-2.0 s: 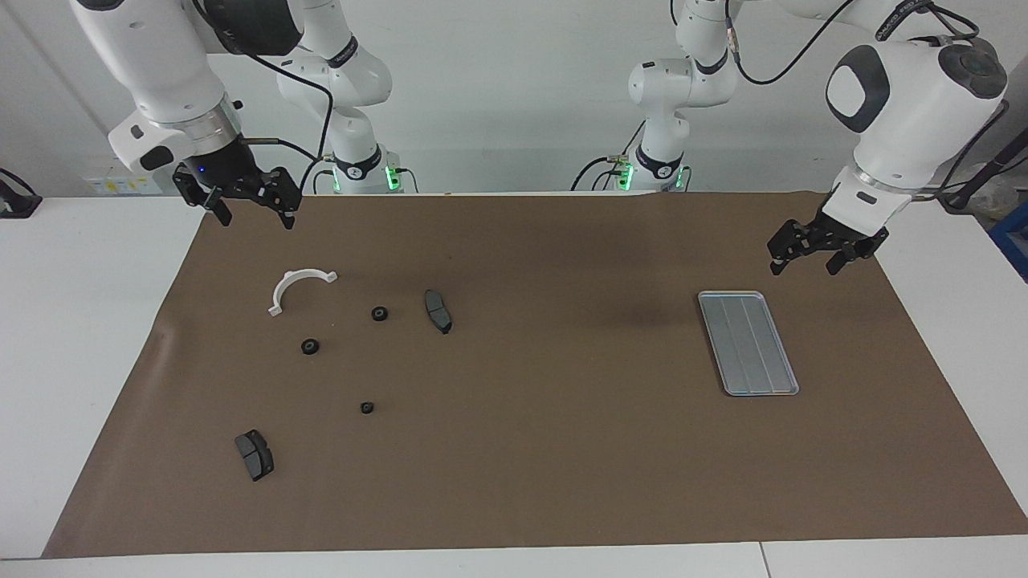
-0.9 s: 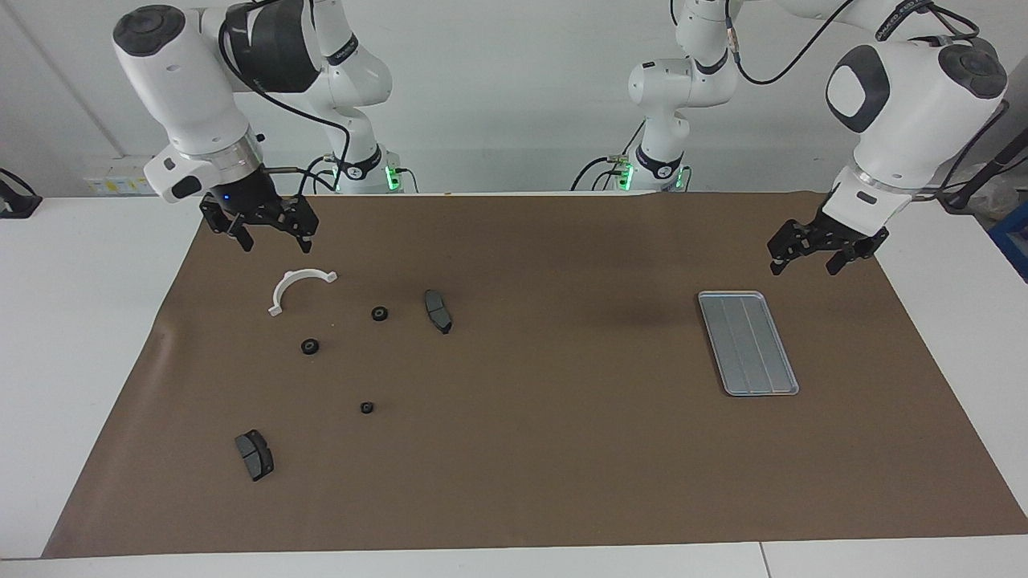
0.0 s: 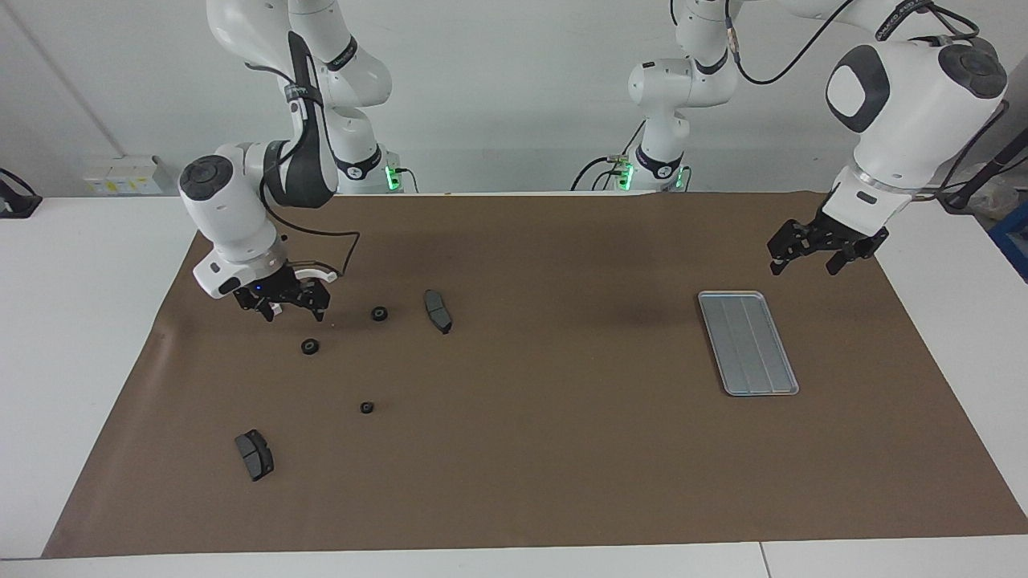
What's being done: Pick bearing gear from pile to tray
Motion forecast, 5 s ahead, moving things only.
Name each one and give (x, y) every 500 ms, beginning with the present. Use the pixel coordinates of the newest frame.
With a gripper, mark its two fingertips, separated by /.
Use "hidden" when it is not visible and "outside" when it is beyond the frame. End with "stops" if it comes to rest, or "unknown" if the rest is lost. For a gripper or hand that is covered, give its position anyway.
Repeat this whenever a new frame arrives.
black bearing gear: (310, 345) (310, 345) (310, 345) (310, 345) (310, 345) (310, 345) (313, 348) (400, 334) (475, 331) (521, 338) (533, 341)
robot's right gripper: (273, 318)/(319, 318) (281, 343)/(324, 342) (287, 346)/(325, 345) (295, 345)/(325, 344) (295, 349)/(319, 348) (297, 351)/(315, 350) (306, 352)/(322, 351) (390, 338)/(406, 338) (469, 332)/(486, 333) (521, 341)/(537, 343) (520, 343)/(544, 346)

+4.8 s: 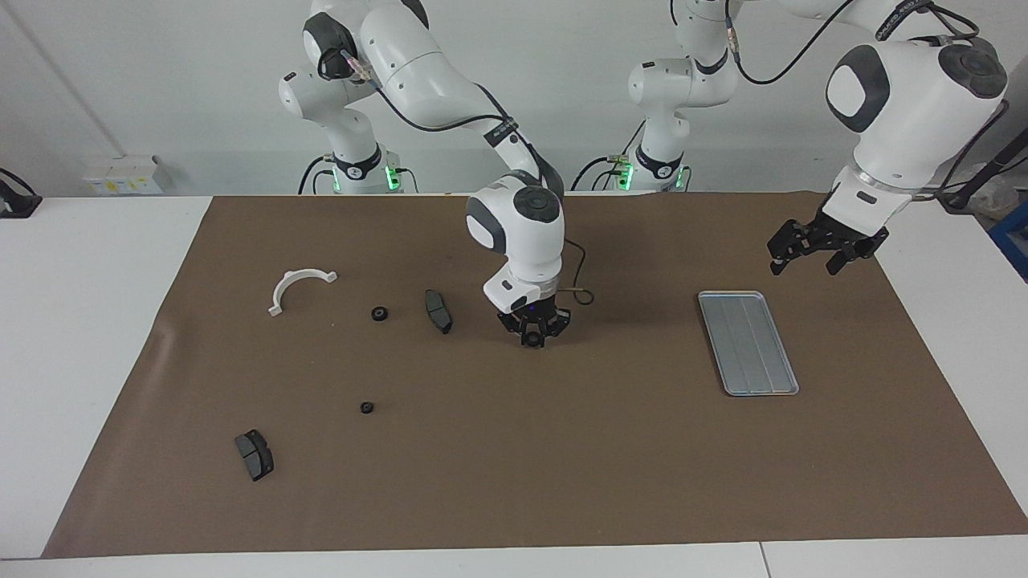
robot's left gripper: (779, 270)/(832, 269) (779, 270)/(832, 269) (779, 270)/(832, 269) (778, 270)/(831, 269) (709, 275)/(763, 277) (566, 293)/(616, 293) (512, 348)/(558, 345) (513, 356)/(556, 353) (511, 345)/(550, 344) (515, 343)/(542, 343) (523, 343)/(538, 343)
robot's right gripper: (525, 343)/(541, 345) (505, 344)/(547, 350) (439, 350)/(484, 356) (367, 324)/(412, 328) (356, 320)/(400, 320) (362, 317)/(400, 317) (366, 317)/(396, 316) (368, 316)/(395, 316) (373, 316)/(389, 316) stops

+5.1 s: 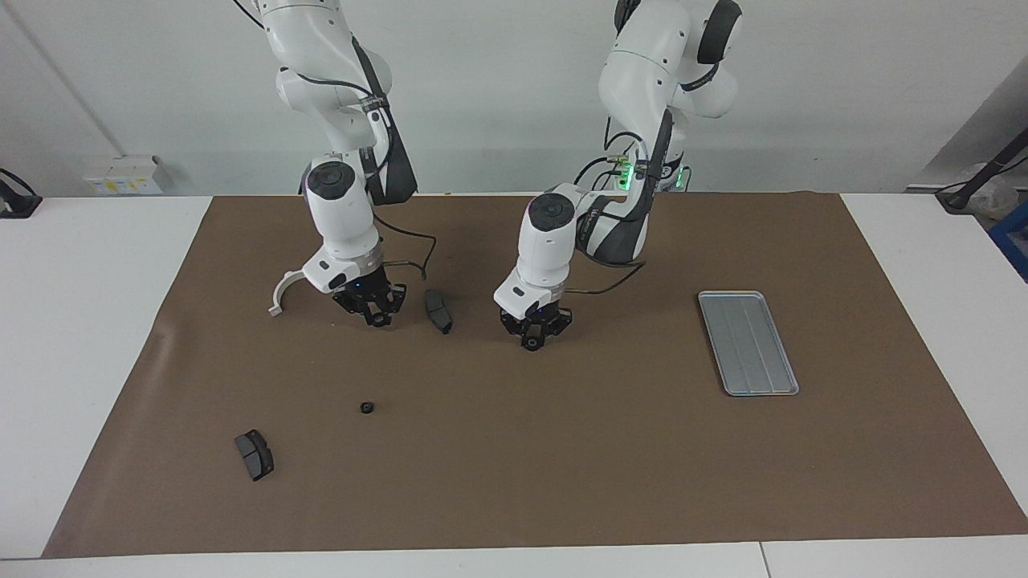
black bearing gear: (532, 342) (569, 358) (705, 379) (760, 364) (748, 364) stops
black bearing gear: (379, 320) (398, 323) (466, 320) (520, 331) (539, 334) stops
robot's left gripper: (523, 343)/(539, 344) (559, 359)/(576, 358) (699, 377)/(716, 379) (755, 361)/(772, 364) (741, 356)/(776, 365) (670, 363)/(716, 366) (570, 359)/(616, 356) (529, 358)/(572, 356) (514, 345)/(550, 346) (518, 340)/(550, 340) (522, 341)/(548, 341)
robot's right gripper: (371, 322)/(387, 322) (388, 325)/(405, 324) (458, 322)/(474, 322) (513, 336)/(529, 337) (531, 336)/(547, 337) (523, 338)/(546, 340) (470, 353)/(516, 357) (375, 378)/(425, 377) (346, 407)/(393, 404) (348, 413)/(381, 410) (360, 413)/(371, 412)

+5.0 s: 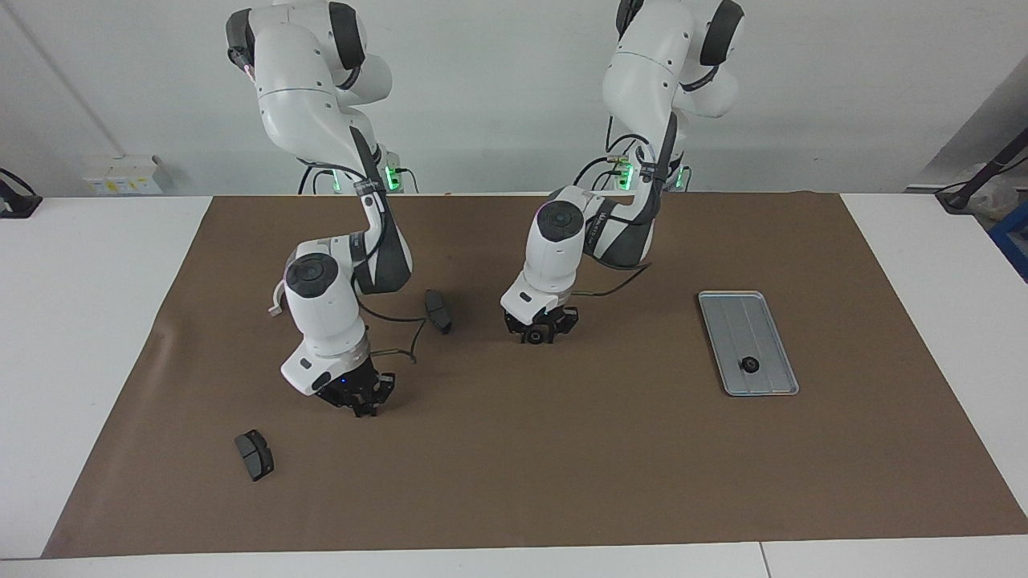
black bearing gear: (535, 336) (535, 336) (568, 355) (695, 376) (759, 342) (746, 332) stops
small black bearing gear: (366, 408) (368, 392) (422, 366) (507, 339) (533, 339) stops
robot's left gripper: (522, 340)/(548, 341) (527, 340)/(543, 340) (559, 359)/(576, 358) (688, 379)/(706, 379) (754, 345)/(772, 349) (734, 326)/(760, 333) (666, 342)/(708, 346) (528, 336)/(570, 334) (512, 342)/(547, 341) (513, 339)/(542, 339) (514, 337)/(538, 336)
robot's right gripper: (360, 413)/(371, 412) (361, 396)/(374, 396) (416, 371)/(429, 370) (503, 345)/(514, 344) (527, 342)/(539, 342) (507, 345)/(551, 344) (410, 346)/(459, 353) (304, 304)/(356, 315) (248, 250)/(304, 259) (251, 228)/(307, 234) (248, 226)/(305, 230)

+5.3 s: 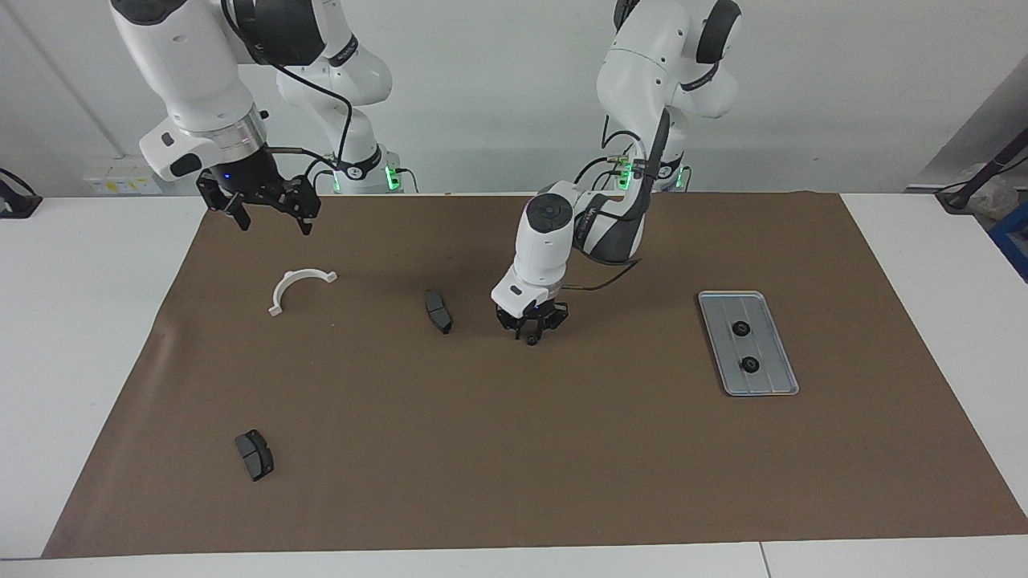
small black bearing gear: (532, 339) (529, 340) (529, 341) (573, 347) (675, 358) (747, 351) (763, 334) stops
robot's left gripper: (516, 337)/(537, 337) (521, 336)/(533, 336) (522, 337)/(531, 337) (533, 346)/(542, 346) (651, 373)/(661, 373) (757, 345)/(766, 346) (759, 323)/(768, 325) (759, 317)/(772, 320) (750, 321)/(785, 328) (780, 247)/(835, 256) (810, 204)/(873, 211)

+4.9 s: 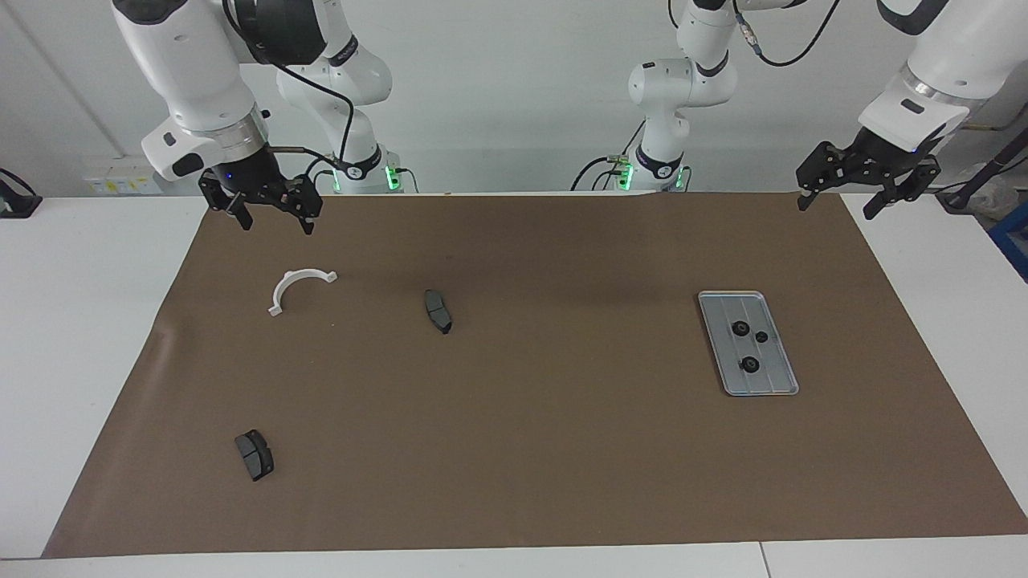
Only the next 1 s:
robot's left gripper: (807, 205)/(868, 213) (799, 220)/(860, 226) (785, 224)/(841, 226)

